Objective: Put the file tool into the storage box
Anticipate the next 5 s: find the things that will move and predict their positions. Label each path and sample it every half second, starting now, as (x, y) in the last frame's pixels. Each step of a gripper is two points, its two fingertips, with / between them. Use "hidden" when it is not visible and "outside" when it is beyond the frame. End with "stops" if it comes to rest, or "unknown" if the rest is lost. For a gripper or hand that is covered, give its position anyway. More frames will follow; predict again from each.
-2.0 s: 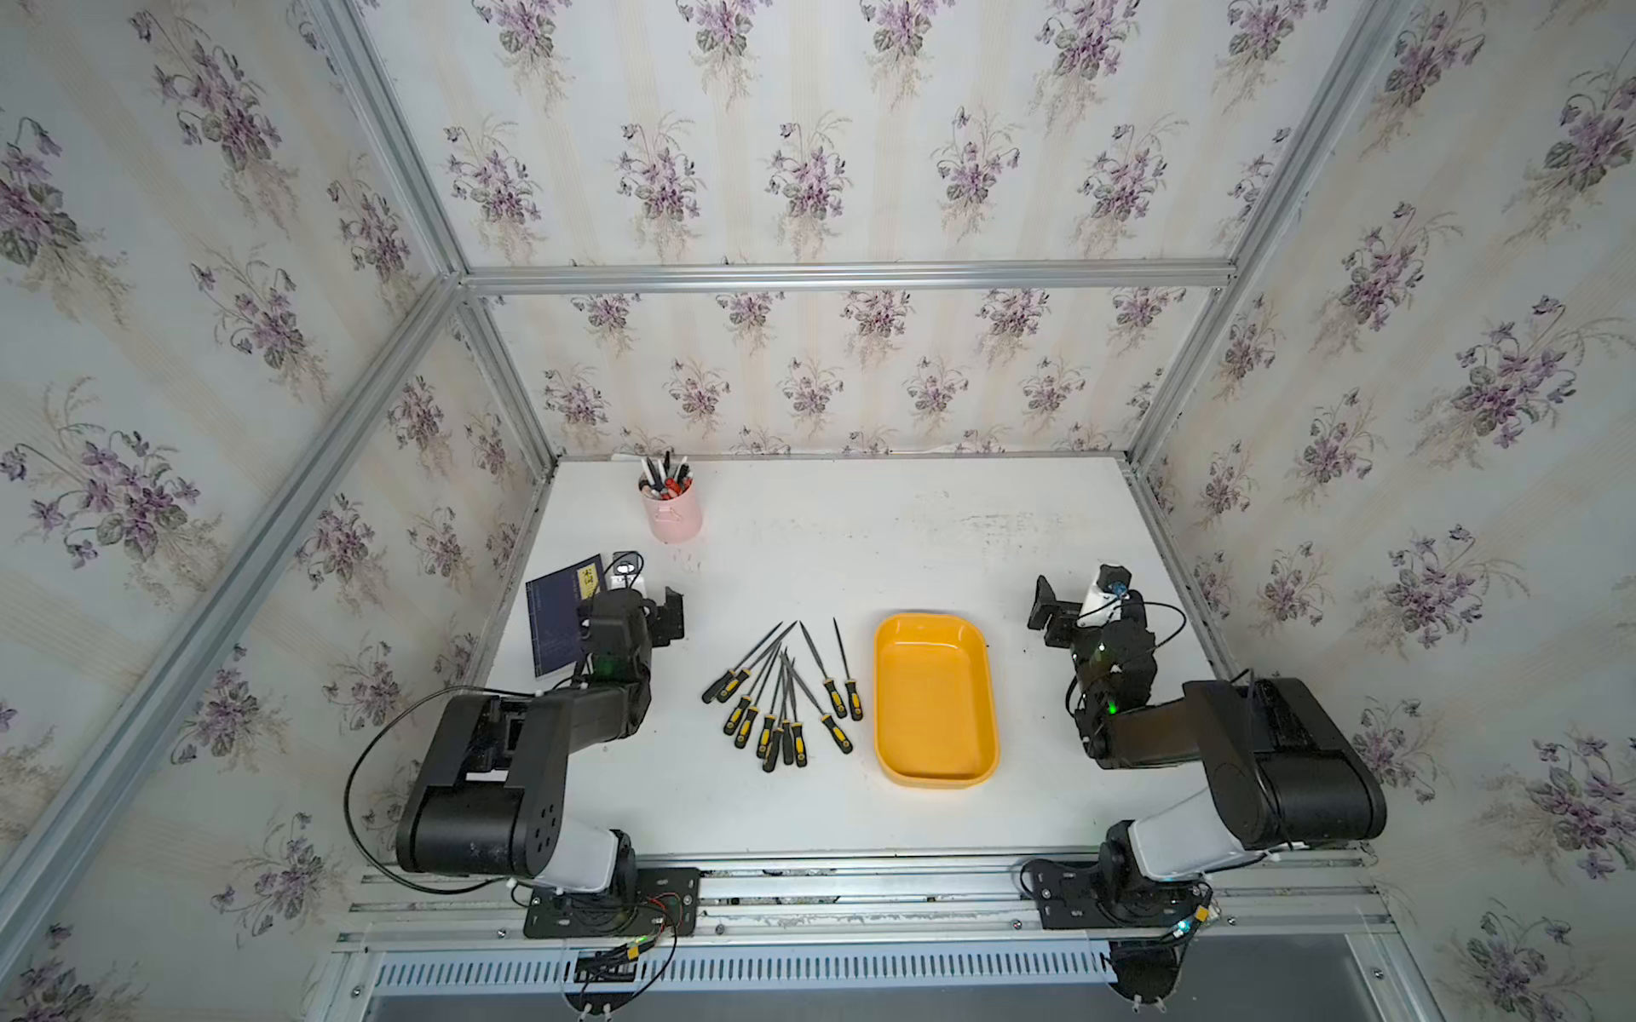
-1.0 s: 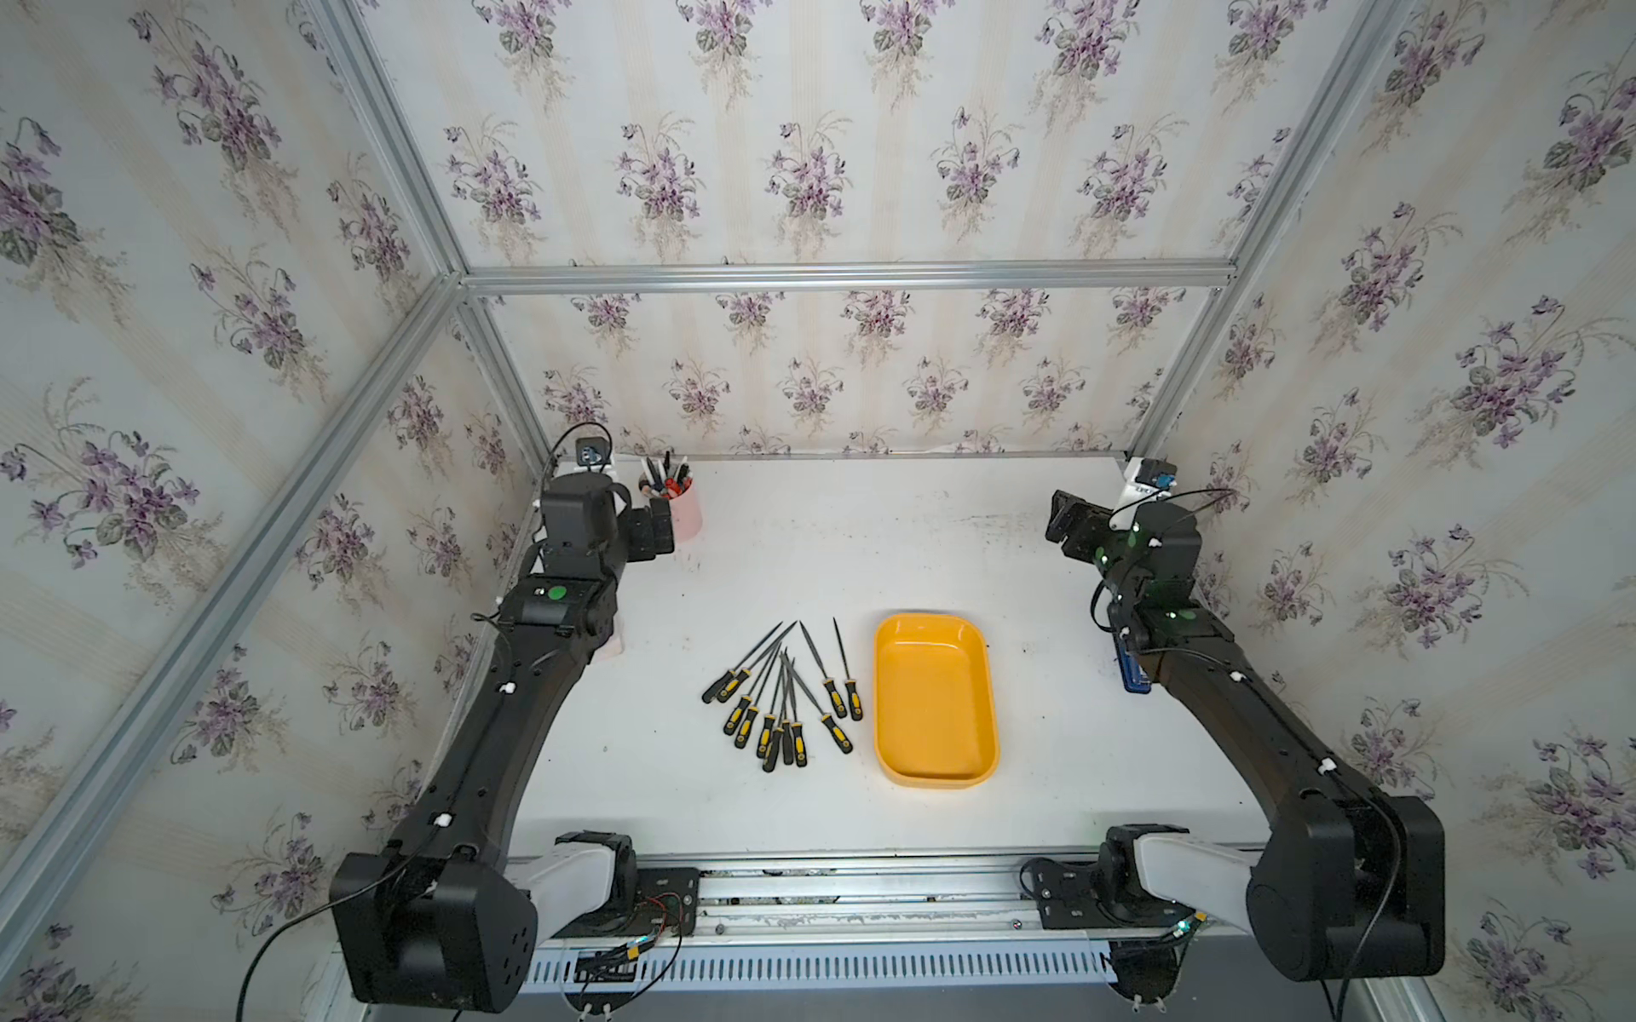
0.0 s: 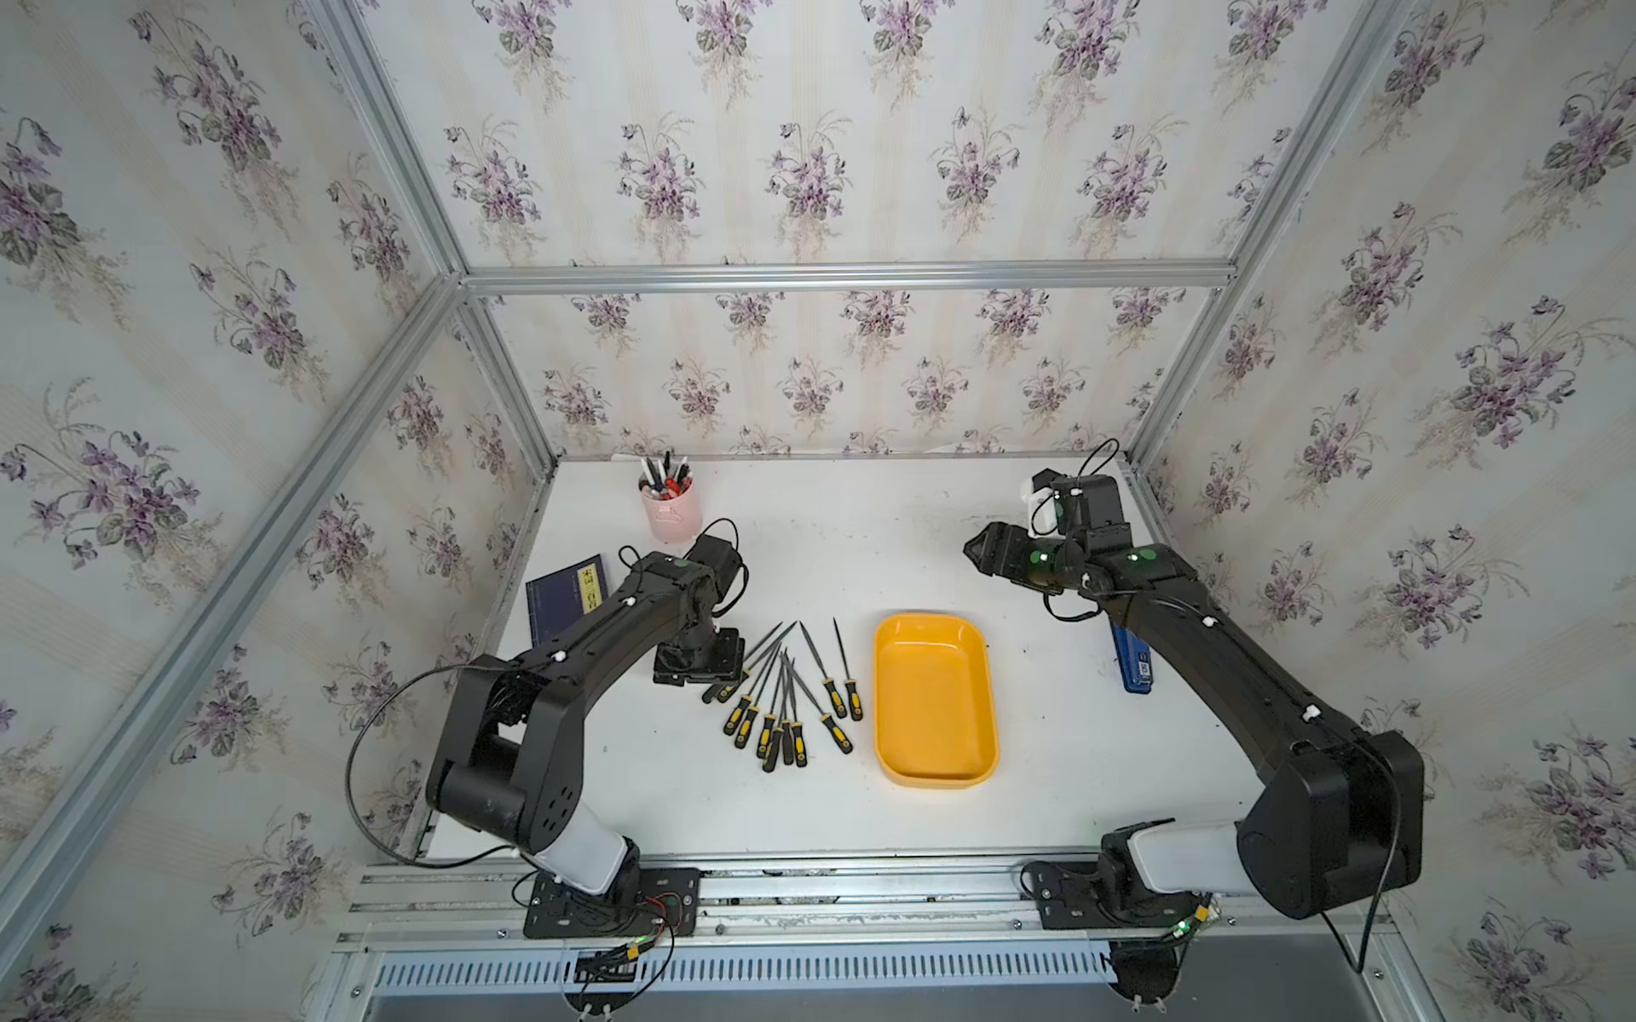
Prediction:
file with black and yellow handle: (741, 662) (741, 662) (741, 662) (740, 660) (732, 650) (752, 640) (791, 624) (831, 608) (836, 609) stops
robot's left gripper: (684, 682)/(731, 683) (688, 676)/(726, 677) (690, 678)/(726, 679) (693, 681)/(729, 682) (699, 684)/(724, 685) (709, 676)/(715, 677) (766, 636)/(774, 635) (833, 652)/(840, 651) stops
robot's right gripper: (966, 548)/(1005, 561) (966, 561)/(1005, 574) (964, 566)/(1002, 578) (964, 573)/(1002, 586) (961, 575)/(997, 588) (953, 575)/(987, 587) (891, 531)/(915, 545) (828, 557)/(847, 566) (838, 564)/(856, 571) (841, 573)/(857, 579) (834, 575)/(835, 575)

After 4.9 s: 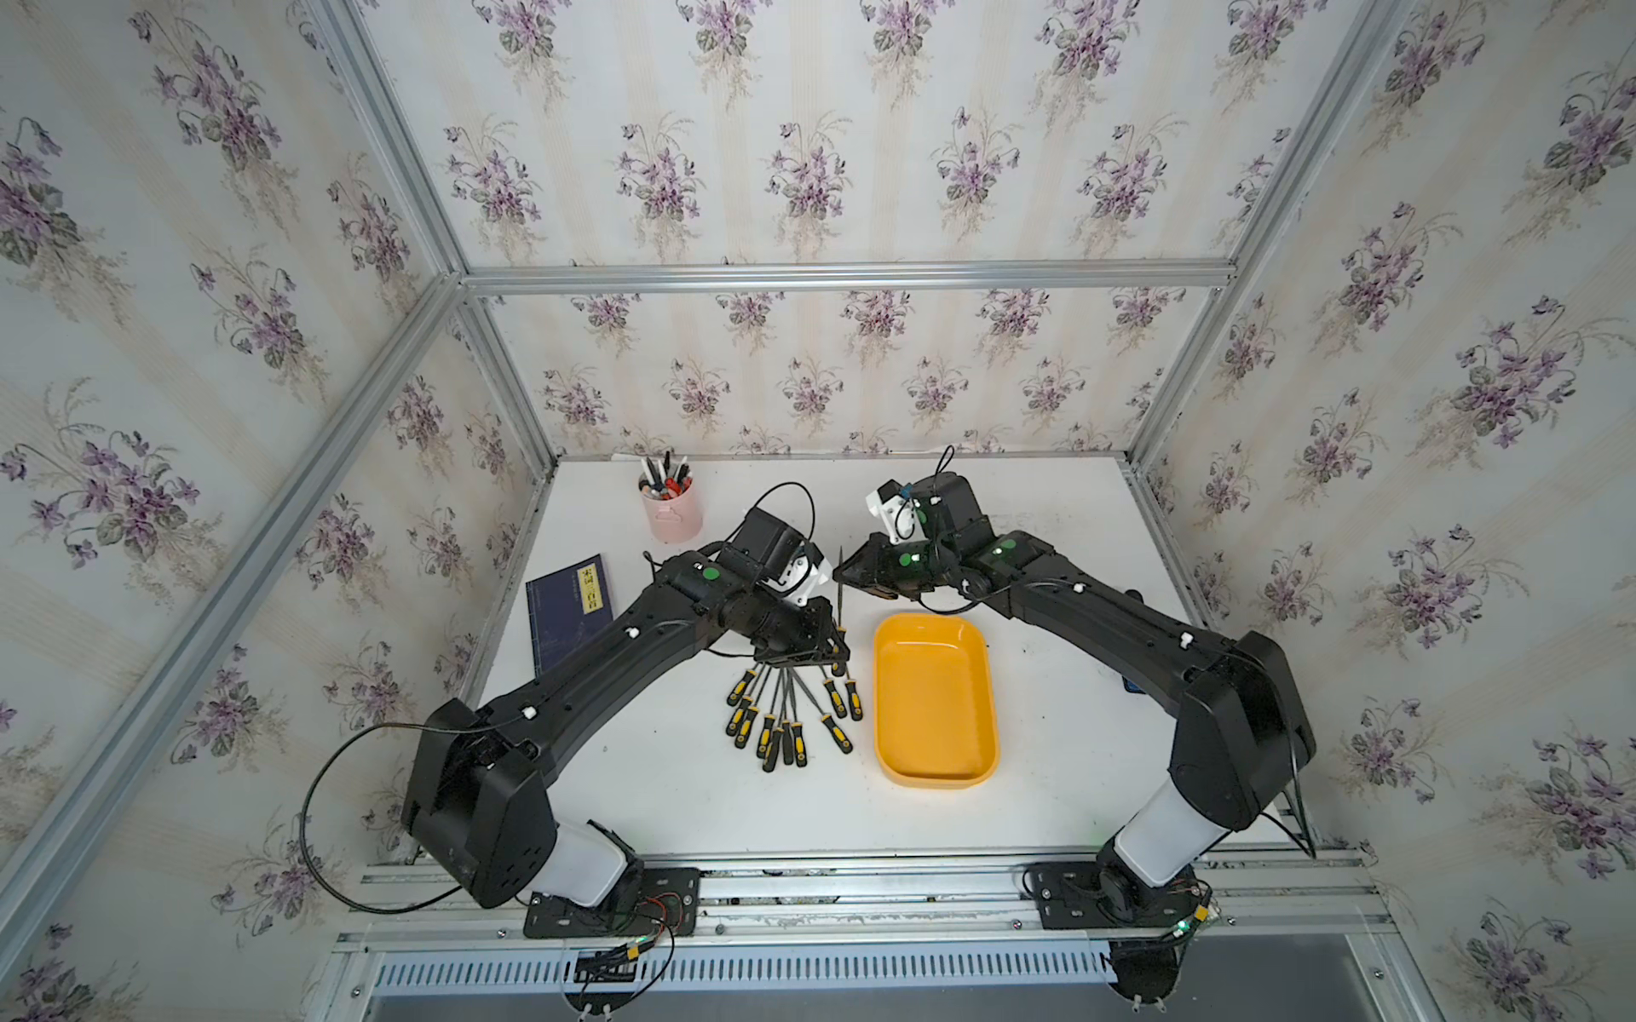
file with black and yellow handle: (841, 616) (852, 612) (901, 632) (948, 669) (956, 687) (964, 703) (966, 715) stops
robot's left gripper: (840, 658)/(848, 656) (836, 658)/(857, 654) (794, 642)/(848, 632) (789, 653)/(843, 643) (786, 660)/(841, 651) (784, 667)/(839, 658) stops
robot's right gripper: (835, 575)/(838, 576) (840, 574)/(842, 574) (894, 574)/(896, 574) (942, 629)/(944, 629) (949, 649)/(951, 649) (956, 663)/(958, 663) (960, 676)/(962, 676) (961, 683)/(962, 683) (959, 684)/(961, 684) (955, 681)/(963, 681) (947, 661)/(965, 662)

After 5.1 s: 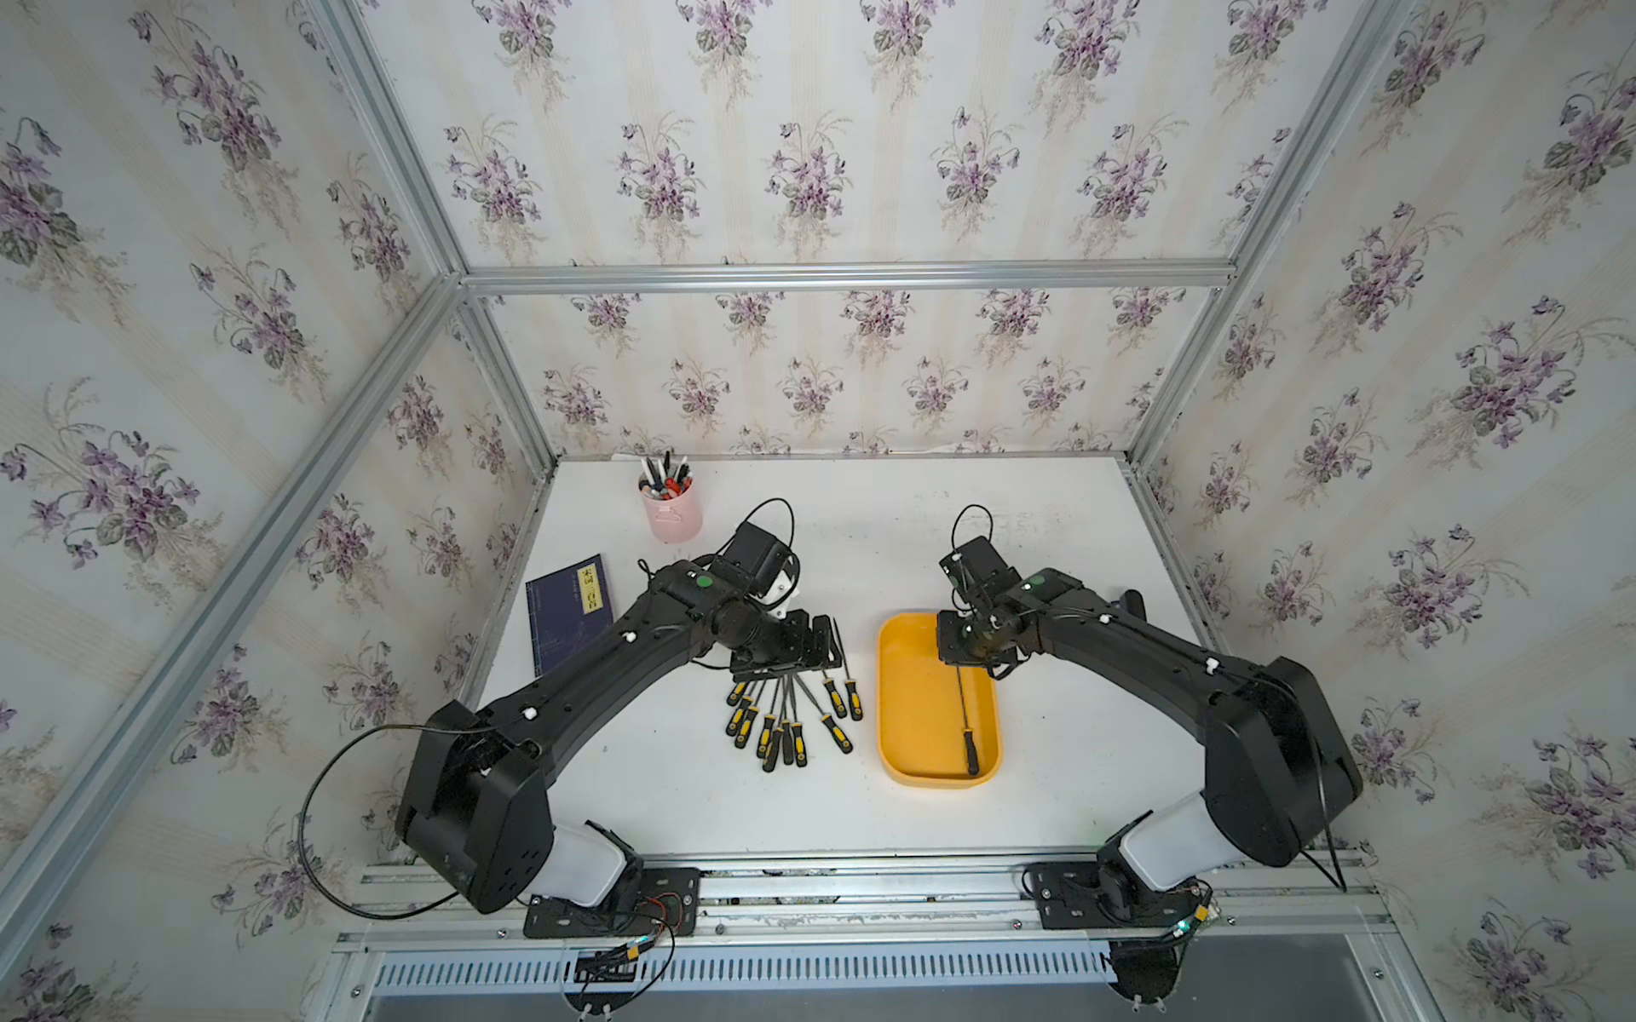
file with black and yellow handle: (757, 664) (757, 664) (757, 664) (757, 664) (755, 663) (745, 655) (741, 649) (750, 616) (801, 599) (836, 617) (847, 623)
robot's left gripper: (783, 672)/(839, 662) (744, 672)/(793, 663) (723, 669)/(761, 668) (730, 660)/(765, 661) (733, 660)/(762, 663) (729, 662)/(747, 664) (737, 660)/(740, 660) (739, 626)/(742, 626) (801, 597)/(804, 597) (843, 620)/(845, 620) (847, 628)/(850, 627)
robot's right gripper: (944, 651)/(961, 652) (924, 606)/(941, 608) (928, 625)/(941, 625) (926, 629)/(937, 630) (926, 629)/(936, 630) (926, 631)/(935, 632) (923, 633)/(932, 634) (913, 619)/(921, 620) (869, 568)/(882, 572) (845, 554)/(856, 558) (849, 556)/(854, 559)

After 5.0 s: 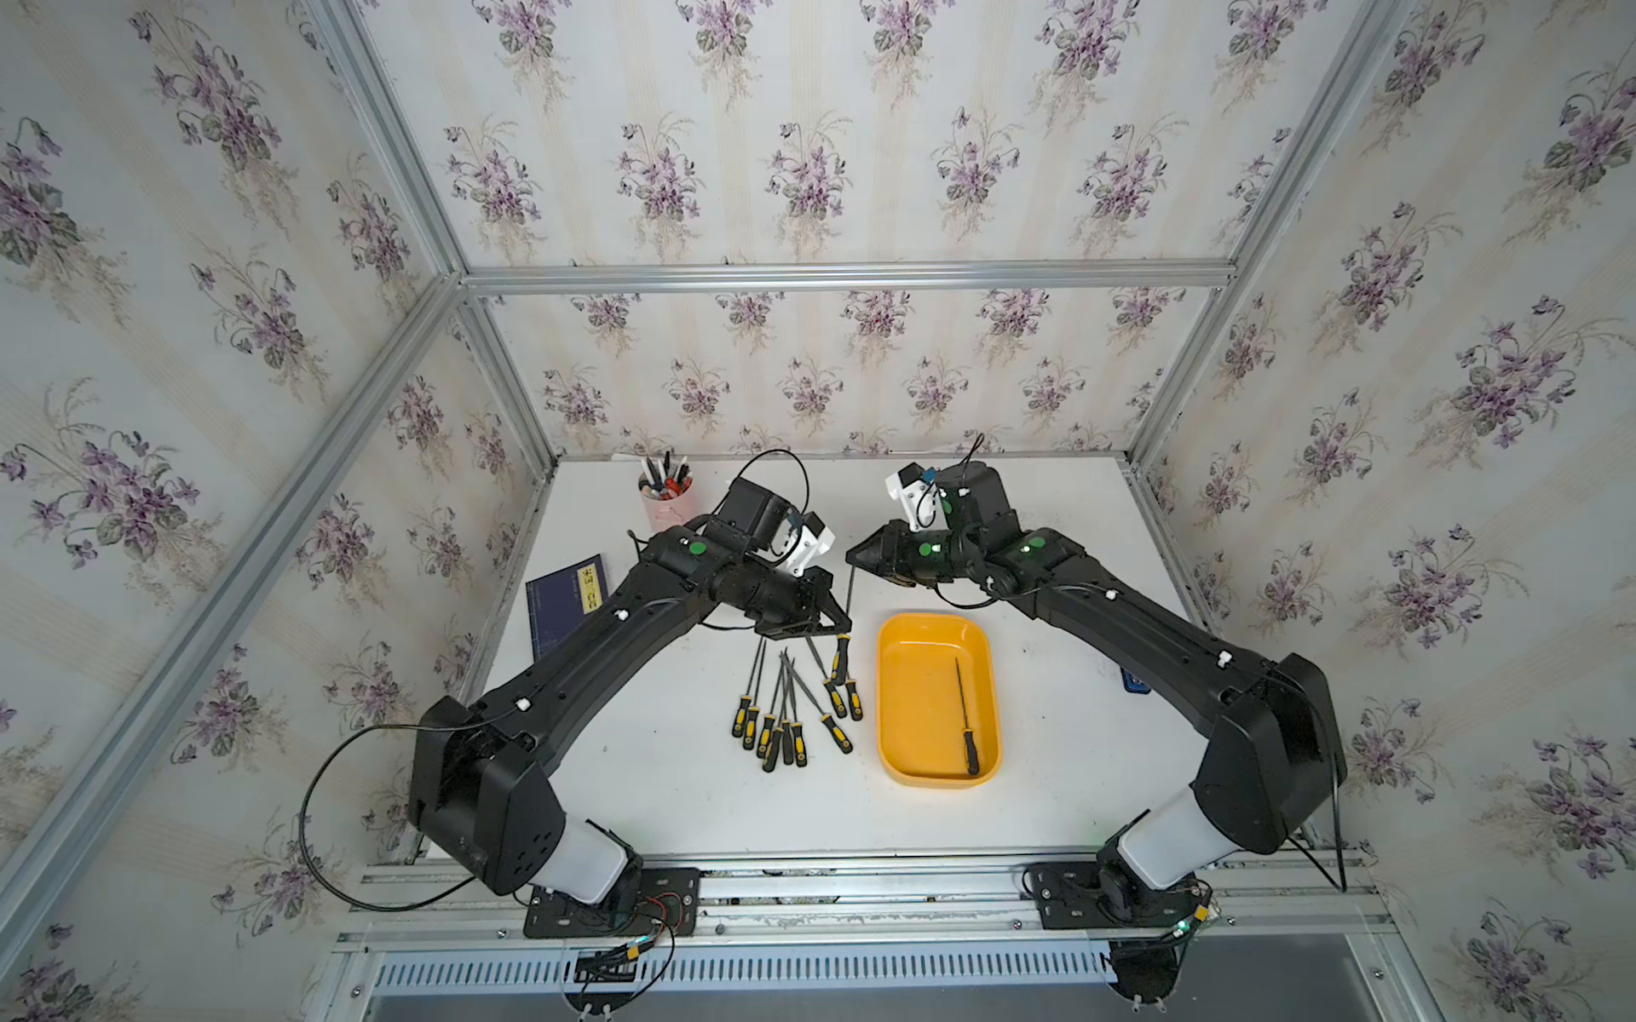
file with black and yellow handle: (846, 623) (871, 627) (901, 633) (942, 673) (949, 700) (954, 716) stops
robot's left gripper: (848, 627)/(850, 626) (849, 633)/(851, 632) (829, 621)/(871, 611) (809, 617)/(853, 604) (799, 627)/(843, 614) (794, 635)/(838, 622) (789, 640)/(834, 626) (785, 645)/(830, 631) (785, 646)/(830, 632) (786, 646)/(831, 631) (774, 652)/(821, 638)
robot's right gripper: (847, 557)/(854, 560) (851, 557)/(852, 558) (888, 561)/(889, 561) (931, 608)/(933, 608) (935, 644)/(937, 644) (938, 657)/(940, 657) (942, 662)/(944, 662) (945, 666)/(947, 666) (945, 665)/(946, 665) (940, 660)/(948, 660) (935, 624)/(944, 625)

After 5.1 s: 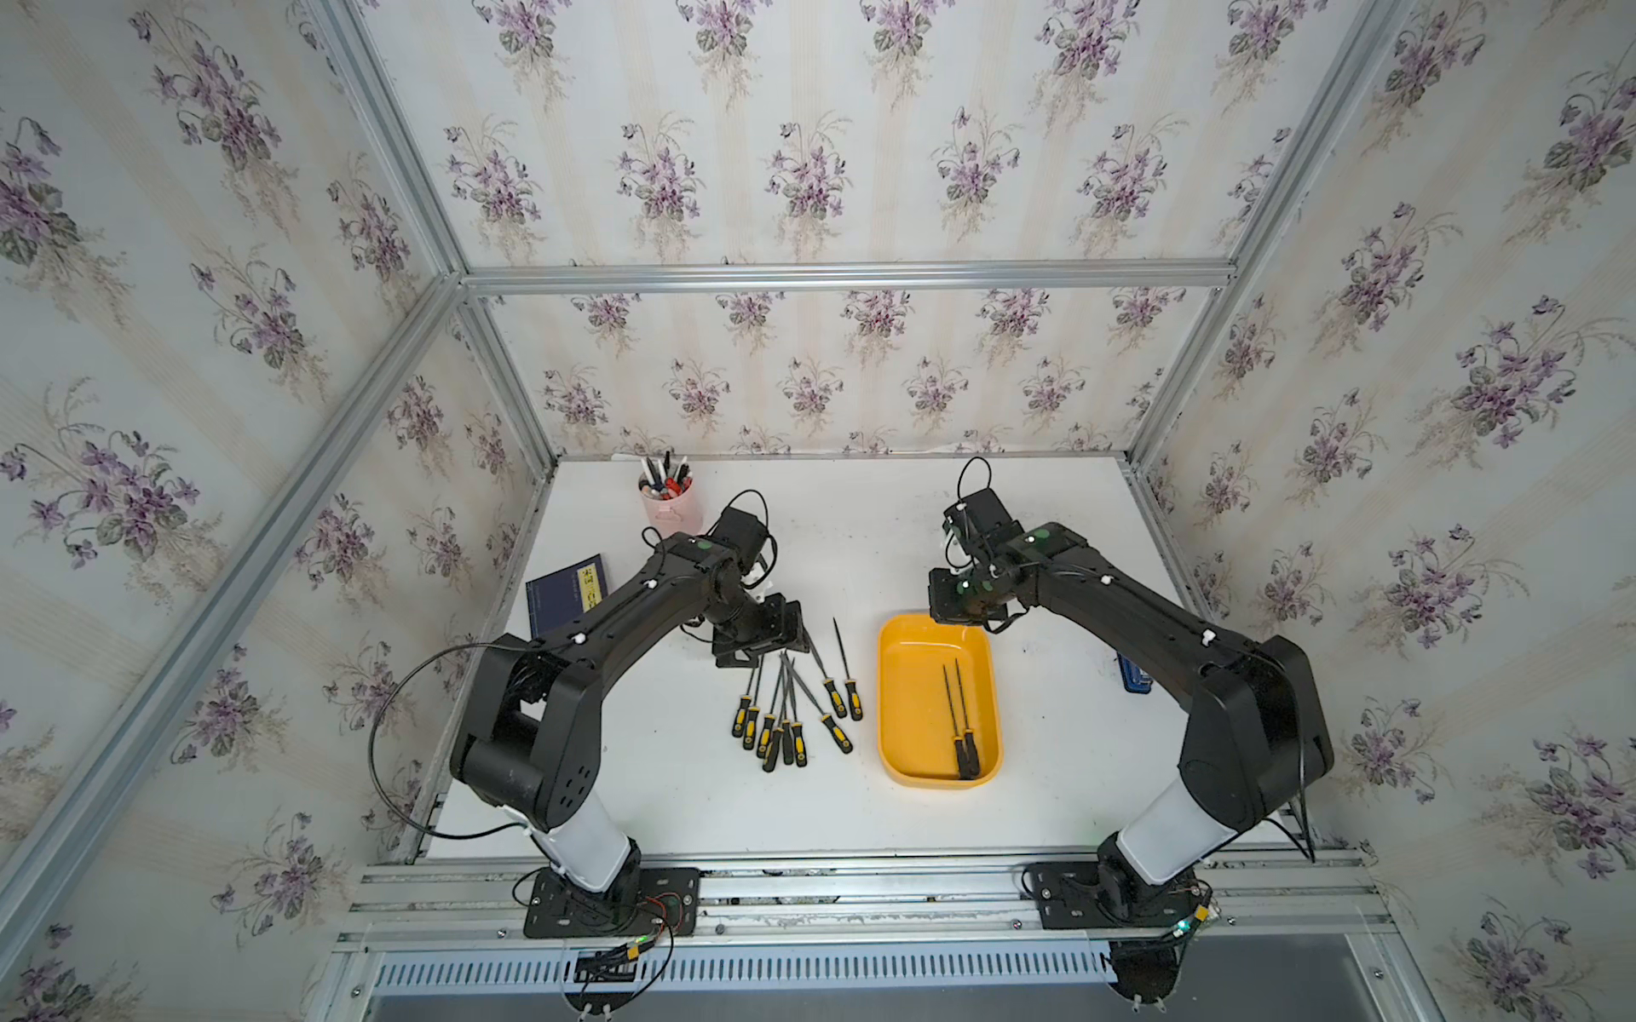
file with black and yellow handle: (749, 687) (749, 687) (749, 687) (747, 686) (742, 683) (732, 679) (733, 671) (727, 668) stops
robot's left gripper: (759, 662)/(808, 649) (724, 679)/(758, 673) (727, 683)/(754, 680) (734, 683)/(753, 681) (746, 682)/(749, 682) (734, 677)/(735, 677) (733, 658)/(734, 658) (747, 647)/(748, 647) (716, 665)/(736, 664) (701, 678)/(726, 678) (694, 704)/(721, 704)
robot's right gripper: (932, 613)/(941, 613) (932, 616)/(938, 617) (931, 619)/(936, 619) (930, 620)/(934, 620) (930, 621)/(933, 621) (928, 621)/(930, 621) (917, 613)/(919, 614) (873, 605)/(882, 608) stops

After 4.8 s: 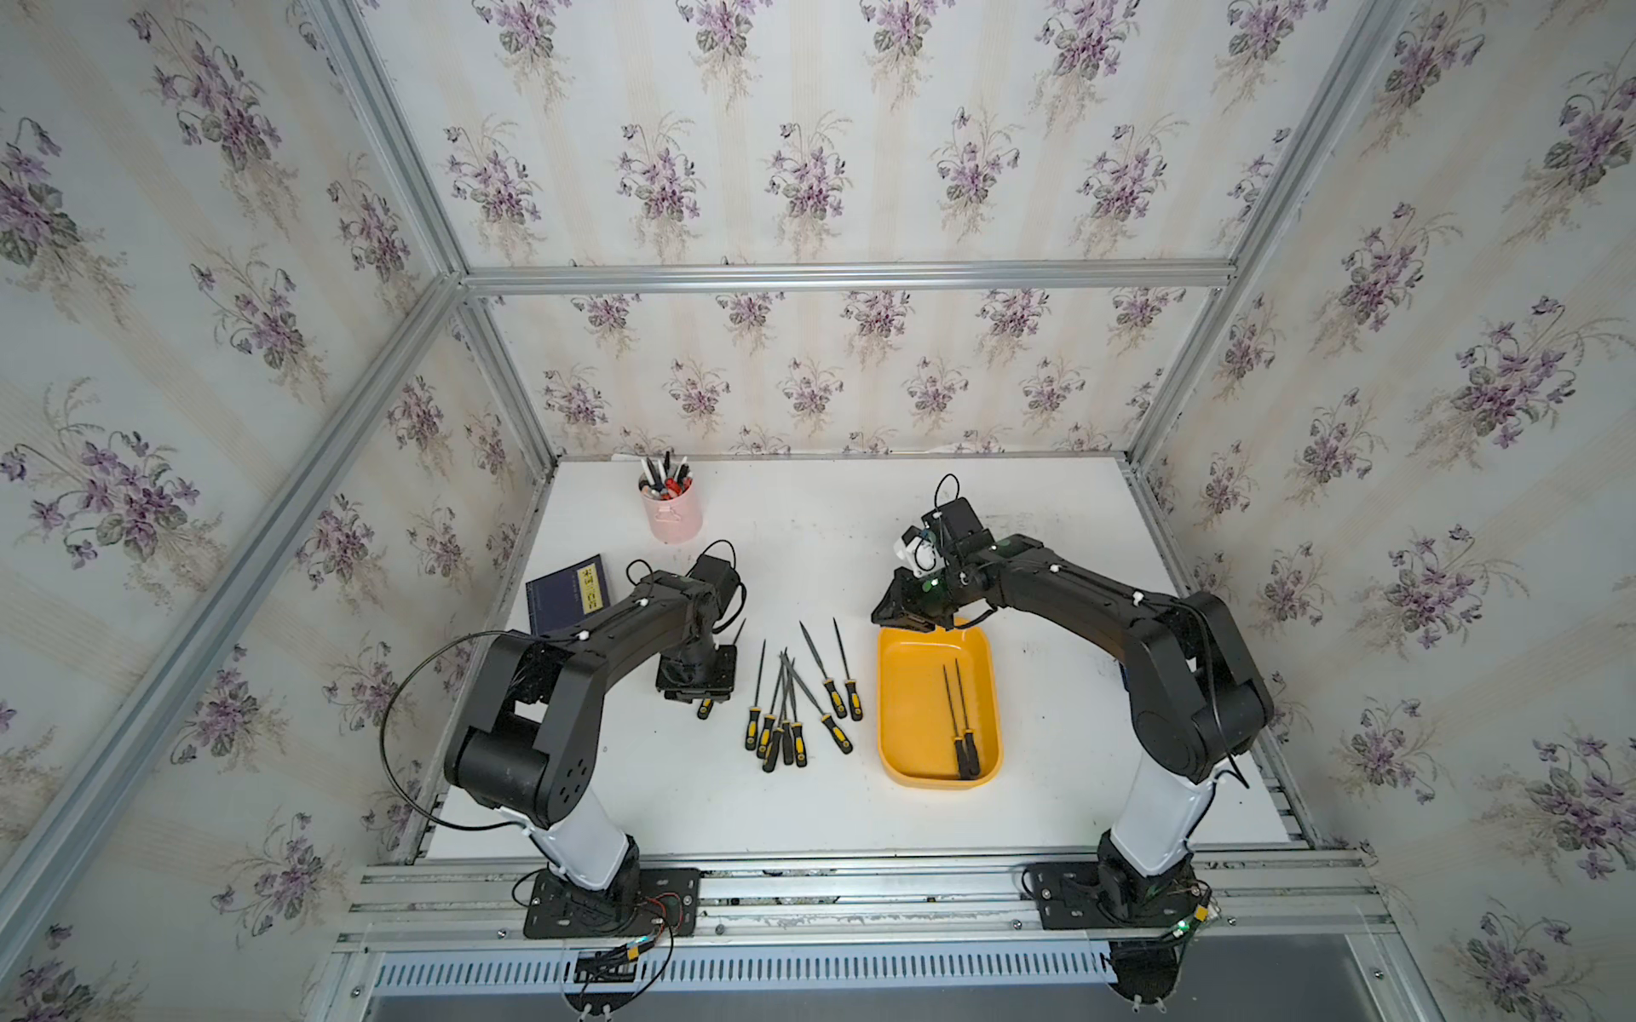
file with black and yellow handle: (721, 669) (719, 667) (763, 623) (816, 616) (828, 618) (828, 623) (838, 623) (900, 646) (936, 685) (942, 705) (946, 721)
robot's left gripper: (691, 699)/(720, 699) (709, 700)/(716, 700) (756, 653)/(765, 652) (819, 649)/(825, 646) (825, 650)/(831, 648) (825, 654)/(831, 651) (813, 647)/(838, 637) (782, 629)/(818, 614) (776, 640)/(814, 625) stops
robot's right gripper: (873, 618)/(882, 621) (872, 617)/(881, 620) (864, 587)/(875, 592) (841, 552)/(851, 558) (823, 555)/(830, 559) (828, 562)/(829, 562) (834, 560)/(835, 560) (895, 591)/(897, 591) (928, 629)/(930, 629) (933, 650)/(935, 651) (935, 663)/(937, 664)

